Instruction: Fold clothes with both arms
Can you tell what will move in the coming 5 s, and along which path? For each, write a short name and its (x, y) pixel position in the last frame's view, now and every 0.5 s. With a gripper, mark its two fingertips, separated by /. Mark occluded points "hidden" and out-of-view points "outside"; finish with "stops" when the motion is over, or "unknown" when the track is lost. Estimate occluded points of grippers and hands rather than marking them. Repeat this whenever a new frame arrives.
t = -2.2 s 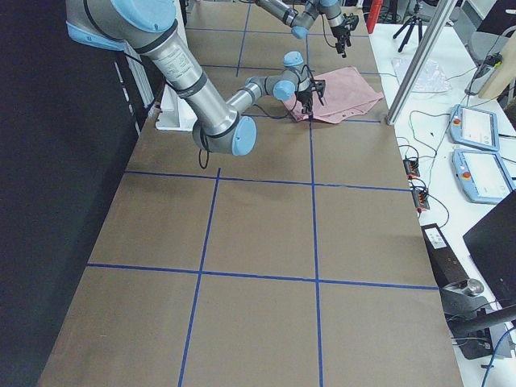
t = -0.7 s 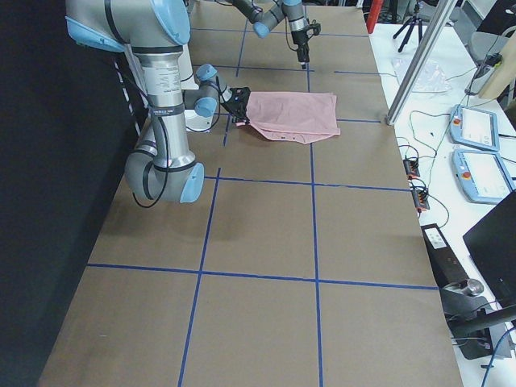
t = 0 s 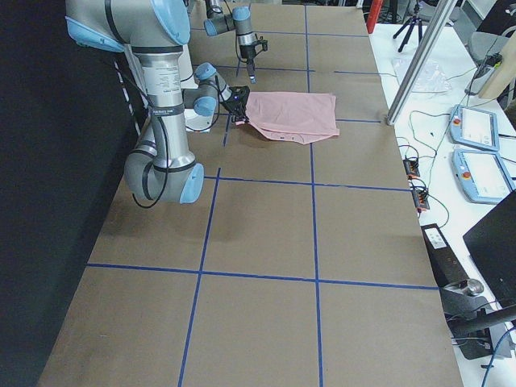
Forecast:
pink cloth: (293, 115) (293, 115) (293, 115) (293, 115) (293, 115) (283, 113) (272, 111) (271, 114) stops
robot's left gripper: (255, 80)/(254, 85) (241, 89)/(241, 92) (240, 92)/(240, 95) (240, 93)/(240, 97) (240, 95)/(240, 96) (238, 88)/(238, 89) (227, 65)/(227, 65) (235, 64)/(235, 64) (257, 70)/(257, 70) (285, 76)/(285, 79) (312, 64)/(310, 73)
robot's right gripper: (248, 122)/(248, 122) (248, 122)/(248, 122) (248, 121)/(248, 122) (248, 121)/(248, 122) (248, 121)/(248, 122) (248, 121)/(247, 121) (236, 102)/(236, 103) (240, 100)/(240, 100) (267, 110)/(267, 111) (296, 118)/(295, 122) (327, 124)/(326, 135)

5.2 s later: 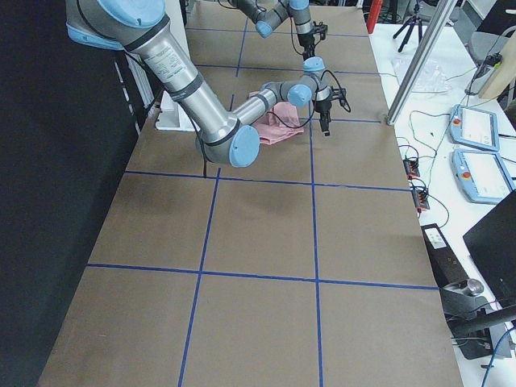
robot's left gripper: (314, 62)/(311, 71) (314, 60)/(310, 69) (313, 51)/(308, 61) (321, 20)/(313, 29) outside/(307, 2) outside outside stops
robot's right gripper: (329, 123)/(328, 136) (327, 121)/(327, 134) (325, 129)/(328, 144) (324, 170)/(333, 190) (294, 235)/(303, 261) (262, 265)/(263, 295) (266, 261)/(266, 291) (268, 259)/(267, 289) stops

